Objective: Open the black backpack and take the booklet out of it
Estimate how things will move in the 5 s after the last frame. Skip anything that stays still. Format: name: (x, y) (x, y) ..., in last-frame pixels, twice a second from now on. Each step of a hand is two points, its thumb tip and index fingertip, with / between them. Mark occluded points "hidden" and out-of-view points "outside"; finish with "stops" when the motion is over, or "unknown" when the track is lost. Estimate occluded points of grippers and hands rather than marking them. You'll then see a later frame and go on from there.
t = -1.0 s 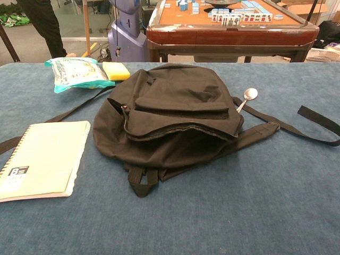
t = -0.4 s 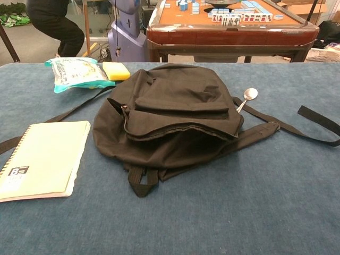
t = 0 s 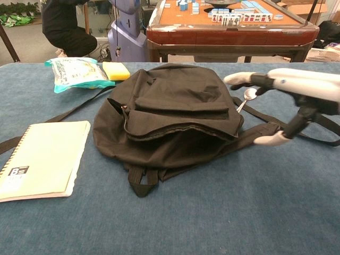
black backpack: (169, 121) (169, 121) (169, 121) (164, 126) (161, 133) (161, 128) (161, 126) (161, 126) (161, 126) (161, 125) (160, 122)
white and yellow booklet: hidden hidden hidden hidden (158, 121) (158, 121) (158, 121) (158, 121) (158, 121) (158, 120) (156, 108)
left robot hand: outside outside outside outside outside (56, 83)/(72, 55) (117, 118)/(135, 94) (130, 141)/(155, 114) (135, 149)/(159, 118) (138, 143)/(153, 118) (140, 118)/(144, 108)
right robot hand: (255, 141)/(225, 80) (175, 134)/(157, 91) (189, 97)/(172, 80) (183, 100)/(170, 85) (183, 83)/(172, 66) (185, 58)/(186, 41) (183, 55)/(187, 38) (186, 58)/(188, 40) (188, 58)/(190, 40) (189, 60)/(191, 42) (192, 56)/(195, 38)

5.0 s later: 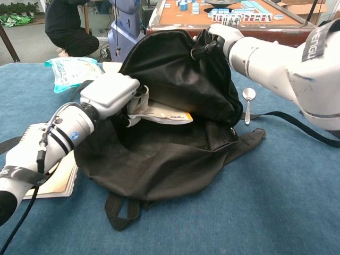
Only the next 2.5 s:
black backpack: (160, 122) (160, 121) (152, 125) (151, 130) (146, 142) (147, 142)
white and yellow booklet: (156, 108) (146, 99) (116, 65) (95, 28) (22, 22) (67, 82)
left robot hand: (140, 118)/(144, 108) (127, 93)/(125, 86) (81, 46)/(72, 28) outside outside (88, 79)/(93, 62)
right robot hand: (192, 56)/(195, 38) (196, 57)/(199, 40) (199, 62)/(203, 45) (201, 83)/(199, 64) (190, 120)/(174, 78) (248, 67)/(235, 25)

